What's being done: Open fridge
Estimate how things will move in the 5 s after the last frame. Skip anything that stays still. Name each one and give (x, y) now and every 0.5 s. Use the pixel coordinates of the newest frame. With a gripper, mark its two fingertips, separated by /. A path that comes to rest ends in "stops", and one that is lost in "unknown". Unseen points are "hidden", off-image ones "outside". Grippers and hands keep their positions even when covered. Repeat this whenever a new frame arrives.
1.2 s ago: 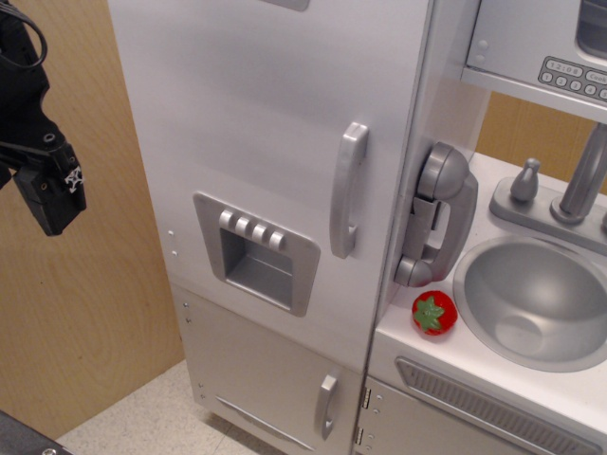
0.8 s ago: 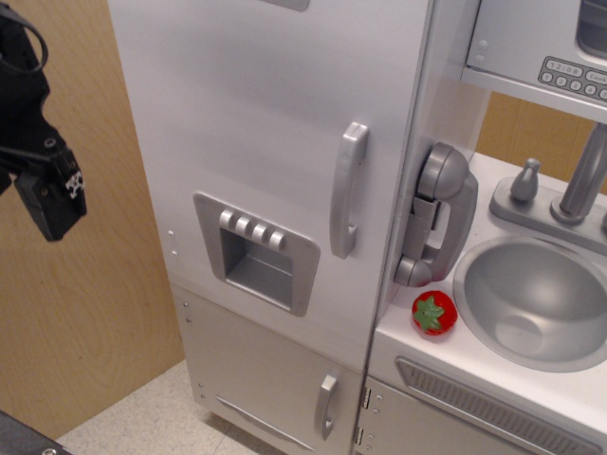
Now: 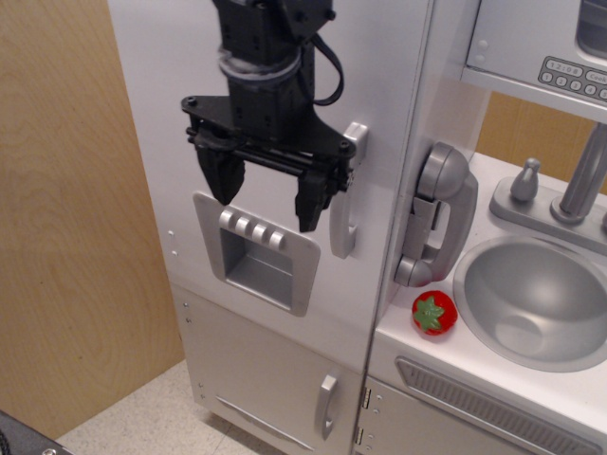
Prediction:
silver toy fridge door with ice dispenser: (271, 163) (271, 163) (271, 163) (271, 163) (262, 169) (232, 180) (226, 182) (226, 182) (221, 183) (208, 187) (154, 211)
black two-finger gripper: (224, 203)/(306, 230) (273, 175)/(351, 199) (310, 170)/(381, 194) (323, 172)/(375, 192) (302, 197)/(331, 208) (234, 233)/(272, 249) (274, 246)/(329, 274) (342, 255)/(414, 296) (361, 255)/(442, 302) (309, 239)/(387, 286) (205, 257)/(277, 308)

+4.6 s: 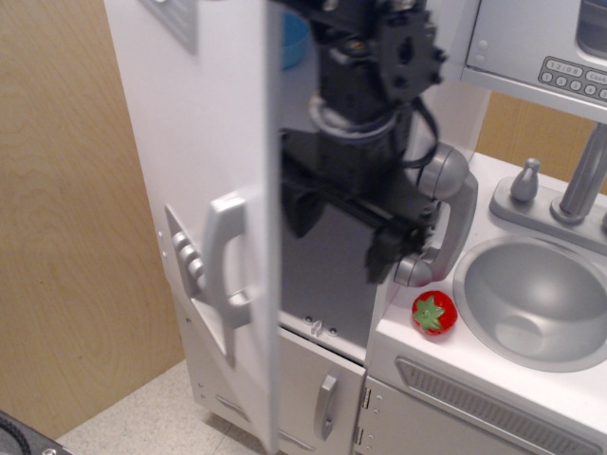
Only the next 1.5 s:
silver toy fridge door with ice dispenser: (206, 188) (141, 217) (92, 225) (74, 214)
black two-finger gripper: (299, 236)/(376, 282) (181, 262)/(252, 314) (95, 226)/(161, 271) (76, 166)/(142, 196)

